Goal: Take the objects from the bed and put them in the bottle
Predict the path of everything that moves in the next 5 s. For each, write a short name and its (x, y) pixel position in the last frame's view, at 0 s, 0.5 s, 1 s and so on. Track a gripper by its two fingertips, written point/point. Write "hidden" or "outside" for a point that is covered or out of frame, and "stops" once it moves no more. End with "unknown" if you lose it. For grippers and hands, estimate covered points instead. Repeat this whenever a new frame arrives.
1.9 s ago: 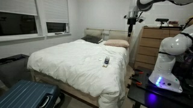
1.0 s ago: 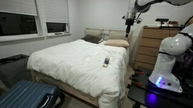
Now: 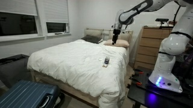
gripper: (115, 43)/(113, 44) (114, 46)/(112, 48) (111, 48)/(109, 50) (109, 52)/(107, 54) (108, 55)/(106, 58) (109, 58)/(106, 61) (109, 60)/(107, 62) (108, 60)/(106, 62) (107, 62)/(105, 64) (107, 63)/(105, 66) (108, 64)/(106, 67)

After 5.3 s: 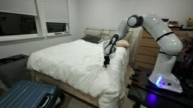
small tan pill: (107, 66) (107, 66) (107, 66) (105, 65) (106, 62) (109, 59) (111, 55) (113, 53) (113, 54) (112, 54) (110, 55)
gripper: (109, 65)/(106, 67) (108, 66)/(107, 67) (108, 67)/(107, 67) (105, 66)/(105, 66) (104, 62)/(104, 62) (107, 57)/(107, 57) (111, 55)/(111, 55) (113, 53)/(113, 53) (113, 53)/(113, 53) (112, 54)/(112, 54) (110, 55)/(110, 55)

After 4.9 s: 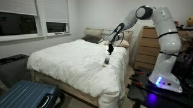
gripper: (110, 55)/(110, 55) (109, 56)/(109, 56) (110, 55)/(108, 56) (108, 54)/(104, 56) (104, 55)/(101, 57) (103, 55)/(100, 57) (103, 57)/(100, 60) (103, 61)/(100, 63) (103, 63)/(100, 65) (105, 64)/(102, 66) (106, 64)/(103, 66)

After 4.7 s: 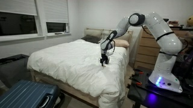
small tan pill: (103, 66) (103, 66) (103, 66) (103, 66) (103, 66) (104, 67) (103, 66) (103, 65) (105, 61) (108, 57) (112, 54)
gripper: (106, 64)/(103, 66) (106, 64)/(103, 66) (107, 64)/(103, 66) (106, 65)/(104, 66) (106, 65)/(104, 66) (105, 66)/(103, 67) (104, 66)/(103, 66) (102, 65)/(102, 65) (103, 60)/(103, 60) (108, 57)/(108, 57) (112, 54)/(112, 54)

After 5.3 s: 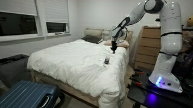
small tan pill: (114, 53) (114, 53) (112, 54) (111, 55) (109, 56) (108, 57) hidden hidden hidden hidden hidden
gripper: (114, 53)/(114, 53) (114, 53)/(114, 53) (112, 53)/(112, 53) (110, 55)/(110, 55) (108, 56)/(108, 56) (108, 57)/(108, 57) (109, 57)/(108, 58) (109, 55)/(106, 57) (108, 55)/(104, 57) (105, 56)/(102, 58) (105, 59)/(102, 61)

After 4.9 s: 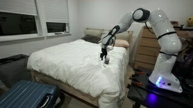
gripper: (105, 58)/(102, 60) (107, 61)/(104, 62) (108, 62)/(105, 64) (109, 63)/(106, 65) (108, 64)/(106, 66) (107, 64)/(104, 66) (106, 64)/(103, 67) (105, 66)/(103, 67) (105, 67)/(104, 68) (107, 67)/(105, 68) (107, 66)/(106, 67)

